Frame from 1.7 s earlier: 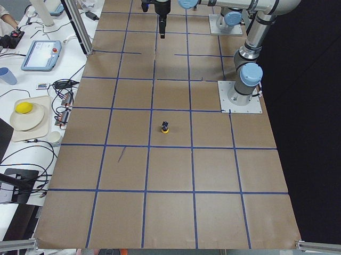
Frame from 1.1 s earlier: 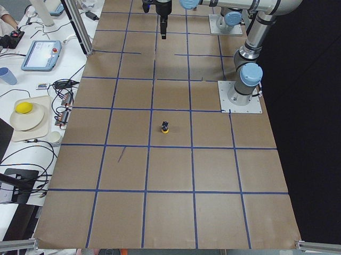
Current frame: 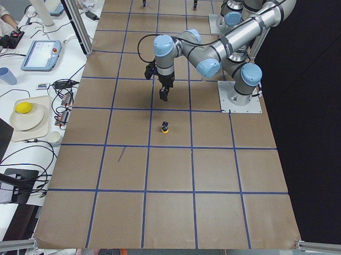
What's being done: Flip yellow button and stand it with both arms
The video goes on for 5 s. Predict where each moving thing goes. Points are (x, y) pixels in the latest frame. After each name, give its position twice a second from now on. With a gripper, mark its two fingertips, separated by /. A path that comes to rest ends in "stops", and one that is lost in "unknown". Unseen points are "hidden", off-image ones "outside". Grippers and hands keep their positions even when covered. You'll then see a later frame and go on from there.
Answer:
yellow and black push button: (165, 127) (165, 127) (165, 127) (165, 127) (165, 127) (163, 118) (160, 104) (157, 68) (155, 42) hidden hidden
robot's left gripper: (166, 100)/(171, 87) (161, 126)/(168, 114) (161, 130)/(167, 118) (162, 131)/(167, 118) (163, 130)/(167, 119) (164, 128)/(166, 122) (159, 102)/(161, 96) (156, 61)/(157, 55) (156, 34)/(156, 27) (157, 10)/(156, 2) outside

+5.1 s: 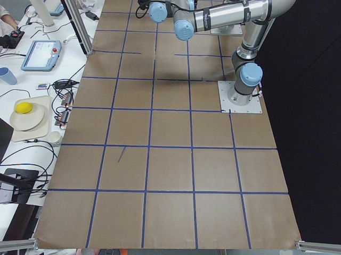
robot's left gripper: outside outside outside outside outside outside outside outside (160, 14)/outside (161, 37)/(157, 23) (156, 47)/(157, 35)

